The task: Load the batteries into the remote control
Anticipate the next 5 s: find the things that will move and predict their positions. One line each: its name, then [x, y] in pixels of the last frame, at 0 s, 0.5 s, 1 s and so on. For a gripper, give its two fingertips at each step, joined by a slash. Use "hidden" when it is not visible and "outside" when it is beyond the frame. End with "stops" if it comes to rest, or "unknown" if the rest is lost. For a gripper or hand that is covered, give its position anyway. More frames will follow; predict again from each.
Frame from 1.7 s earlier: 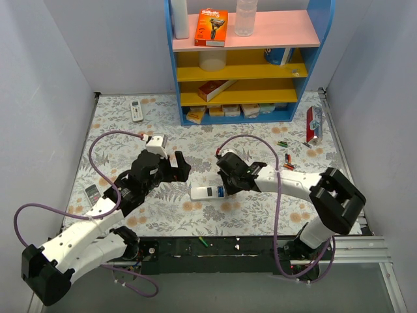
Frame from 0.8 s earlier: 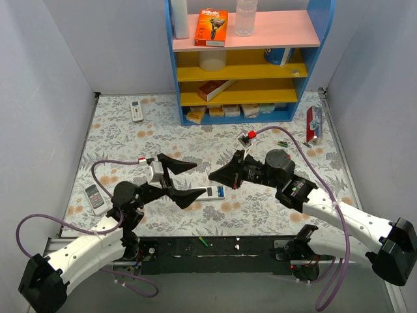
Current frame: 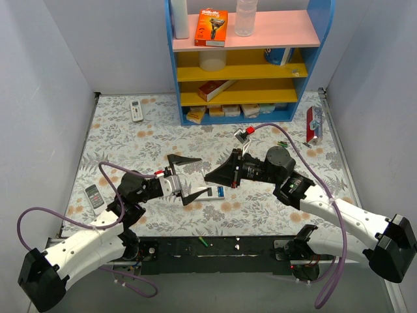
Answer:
small white battery cover: [203, 175] [202, 173] [201, 173] [201, 172] [206, 165] [208, 169] [209, 171] hidden [219, 178] [230, 184] [228, 186]
robot's left gripper: [202, 159]/[210, 188] [204, 160]/[211, 186] [205, 164]/[211, 184] [206, 166]/[210, 181] [208, 159]/[214, 173] [208, 167]/[214, 179] [207, 170]/[214, 181] [207, 170]/[214, 181] [204, 164]/[217, 184] [185, 171]/[205, 177] [180, 187]/[199, 185]
robot's right gripper: [204, 176]/[204, 176] [203, 175]/[203, 175] [203, 174]/[203, 174] [202, 175]/[202, 175] [211, 163]/[218, 159] [212, 167]/[219, 164] [207, 170]/[214, 167] [206, 171]/[207, 171] [221, 172]/[221, 172] [231, 184]/[231, 184] [228, 184]/[228, 184]

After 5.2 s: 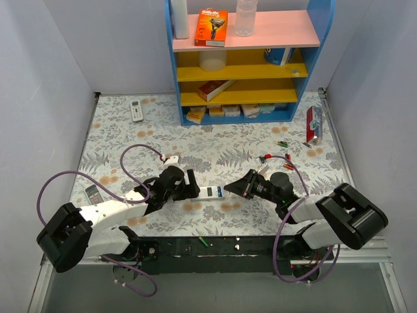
robot's left gripper: [181, 191]/[199, 189] [184, 194]/[198, 192] [186, 195]/[198, 193] stops

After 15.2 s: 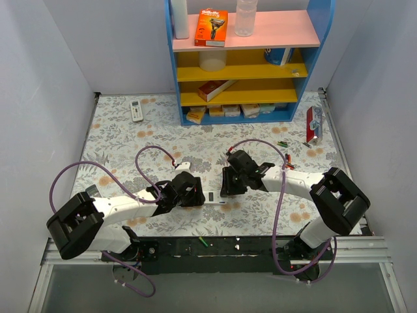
white remote control: [210, 198] [210, 198] [210, 198] [210, 198] [210, 200] [209, 200] [203, 202] [201, 204] [201, 205] [201, 205] hidden
small white battery cover: [223, 197] [223, 197] [223, 199] [223, 199] [223, 200] [222, 201] [220, 205] [220, 208] [222, 207] [225, 206] hidden
robot's left gripper: [192, 199]/[204, 198] [192, 199]/[204, 198] [193, 199]/[203, 198] [193, 199]/[203, 198] [193, 201]/[202, 199] [192, 201]/[207, 196] [190, 185]/[210, 197] [189, 194]/[209, 201] [174, 184]/[198, 180] [154, 180]/[174, 169] [157, 182]/[174, 171]
robot's right gripper: [221, 194]/[227, 194] [221, 195]/[226, 195] [223, 197]/[226, 197] [222, 198]/[226, 199] [223, 200]/[226, 201] [223, 199]/[226, 199] [221, 202]/[224, 203] [222, 205]/[224, 205] [225, 201]/[236, 198] [199, 213]/[213, 202] [200, 215]/[209, 205]

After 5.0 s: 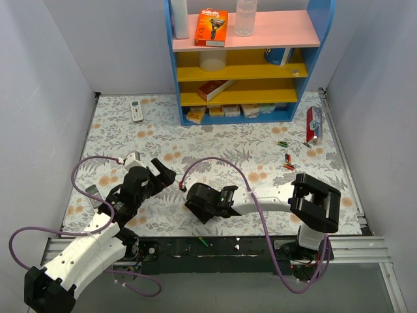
robot's left gripper: [157, 183]/[175, 172] [159, 180]/[178, 173] [166, 165]/[188, 165] [173, 171]/[194, 173] [179, 185]/[199, 186] [173, 192]/[194, 191] [174, 191]/[194, 190] [173, 193]/[193, 192] [170, 189]/[191, 187] [171, 185]/[192, 183] [170, 188]/[192, 188]
robot's right gripper: [201, 214]/[209, 205] [205, 203]/[214, 186] [214, 170]/[226, 157] [230, 196]/[237, 188] [227, 205]/[232, 200] [232, 200]/[235, 198] [237, 197]/[246, 192] [228, 207]/[237, 202] [232, 200]/[243, 186] [234, 206]/[240, 190] [231, 203]/[235, 191]

